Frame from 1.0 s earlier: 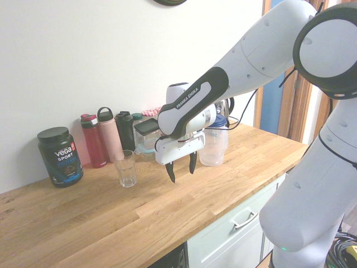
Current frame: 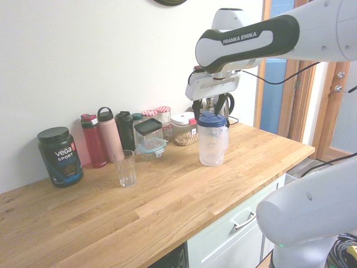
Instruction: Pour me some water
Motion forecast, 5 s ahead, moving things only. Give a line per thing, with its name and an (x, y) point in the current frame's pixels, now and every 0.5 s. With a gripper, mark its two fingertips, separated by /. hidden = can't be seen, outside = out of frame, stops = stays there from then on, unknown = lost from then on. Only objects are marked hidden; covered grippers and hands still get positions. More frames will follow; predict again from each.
clear plastic pitcher with blue lid: (213, 138) (213, 138) (213, 138) (212, 138) (211, 138) (210, 134) (206, 119) (177, 124) (157, 131) (150, 136) (149, 137)
white gripper with black fingers: (197, 121)/(216, 116) (217, 130)/(233, 123) (214, 138)/(229, 132) (214, 138)/(228, 132) (216, 138)/(227, 131) (218, 133)/(227, 128) (216, 117)/(225, 114) (187, 116)/(193, 112) (164, 120)/(168, 115) (152, 123)/(156, 119) (150, 126)/(153, 122)

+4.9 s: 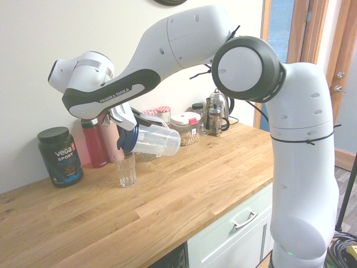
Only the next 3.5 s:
clear plastic pitcher with blue lid: (148, 137) (149, 138) (162, 126) (175, 115) (189, 124) (201, 130) (205, 134) (205, 137)
white gripper with black fingers: (150, 126)/(153, 122) (151, 126)/(154, 122) (165, 114)/(169, 110) (181, 101)/(185, 97) (196, 113)/(202, 110) (207, 124)/(214, 121) (210, 130)/(218, 127) (210, 134)/(218, 130)

